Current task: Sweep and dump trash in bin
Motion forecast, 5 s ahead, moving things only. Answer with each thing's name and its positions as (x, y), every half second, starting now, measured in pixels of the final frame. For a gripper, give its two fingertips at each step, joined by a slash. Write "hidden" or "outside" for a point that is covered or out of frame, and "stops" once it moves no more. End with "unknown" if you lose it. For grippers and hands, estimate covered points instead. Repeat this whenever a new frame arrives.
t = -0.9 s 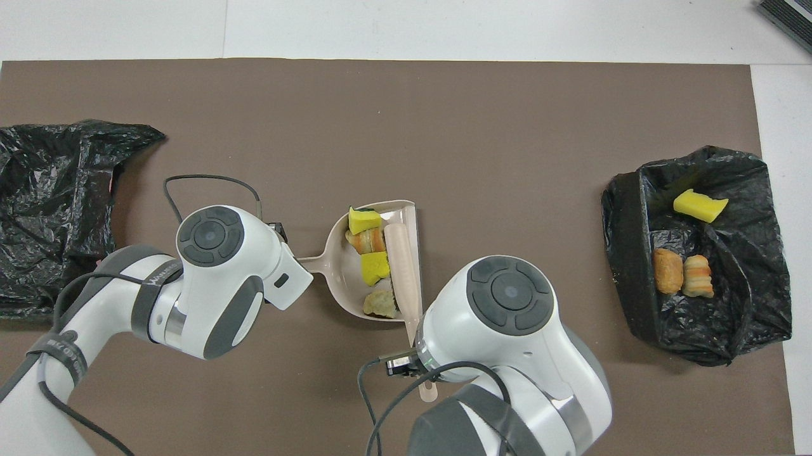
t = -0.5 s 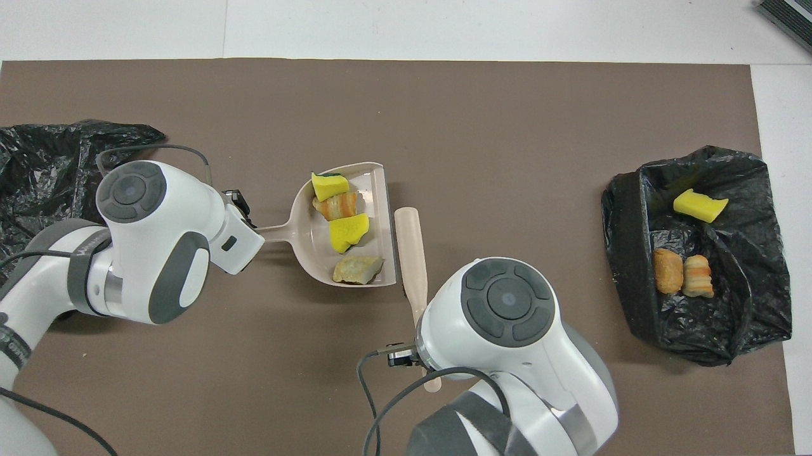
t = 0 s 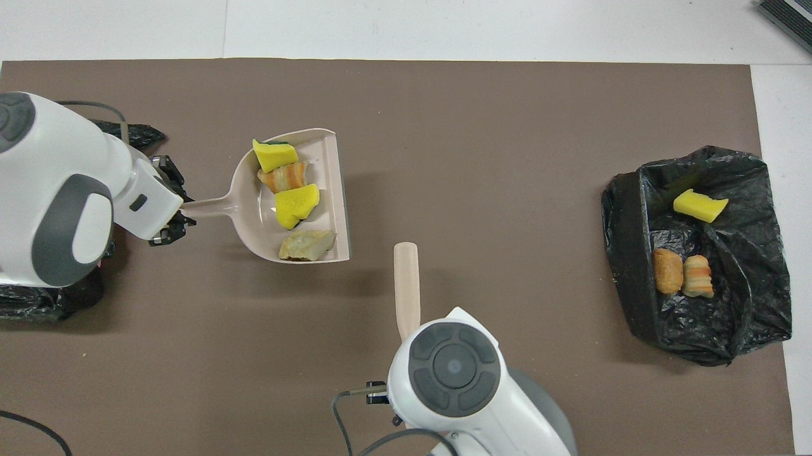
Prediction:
beige dustpan: (284, 198) (188, 173) (76, 177) (31, 192) (10, 208) (5, 223) hidden hidden (1, 200) (48, 195) (140, 178)
beige hand brush: (410, 328) (373, 366) (361, 381) (364, 382) stops
yellow sponge piece: (273, 155) (172, 128) (59, 132) hidden hidden hidden hidden (15, 161) (15, 161) hidden hidden
orange striped bread piece: (283, 177) (186, 151) (80, 154) hidden (1, 175) hidden (11, 209) (9, 210) (8, 210) hidden hidden
yellow sponge piece: (296, 204) (201, 181) (95, 186) (30, 196) (4, 206) hidden hidden hidden hidden hidden hidden
pale beige food scrap: (306, 244) (214, 224) (109, 230) (40, 247) (8, 259) (4, 269) (13, 282) stops
robot's left gripper: (191, 221)/(190, 204) (88, 204)/(87, 186) outside outside outside outside outside outside outside outside (31, 230)/(20, 213)
robot's right gripper: (423, 391)/(407, 392) (382, 438)/(366, 438) (371, 445)/(356, 446) (375, 447)/(361, 448) (378, 444)/(358, 445) (385, 415)/(347, 414) (457, 341)/(404, 330) (559, 264)/(509, 237) (655, 229)/(592, 212) (719, 223)/(647, 205) (744, 221)/(667, 205)

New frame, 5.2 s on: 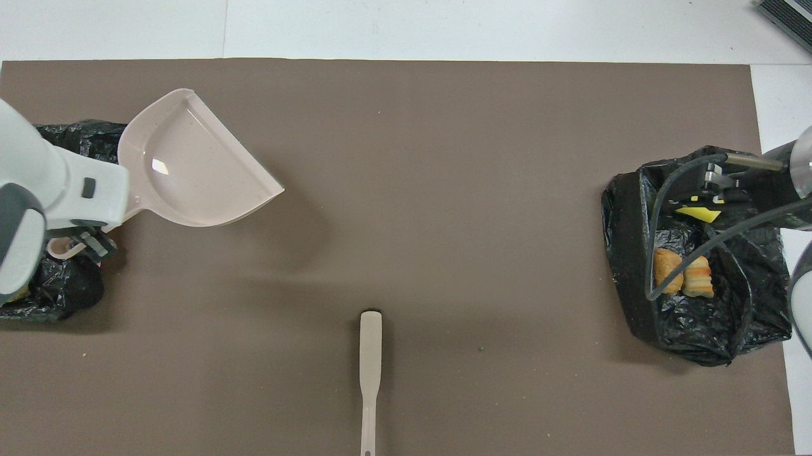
beige dustpan: (180, 170) (264, 164) (328, 168) (372, 184) (383, 192) stops
robot's left gripper: (102, 240)/(87, 225) (228, 256)/(209, 248) (307, 253)/(289, 248) (370, 260)/(354, 258) (384, 263)/(355, 260) (362, 232)/(314, 235) (299, 191)/(247, 199) (194, 178)/(137, 180) (131, 184)/(70, 181) (97, 203)/(30, 200) (81, 226)/(11, 219)
robot's right gripper: (747, 218)/(670, 202) (752, 216)/(675, 199) (761, 221)/(685, 203) (772, 226)/(697, 207) (777, 224)/(701, 210) stops

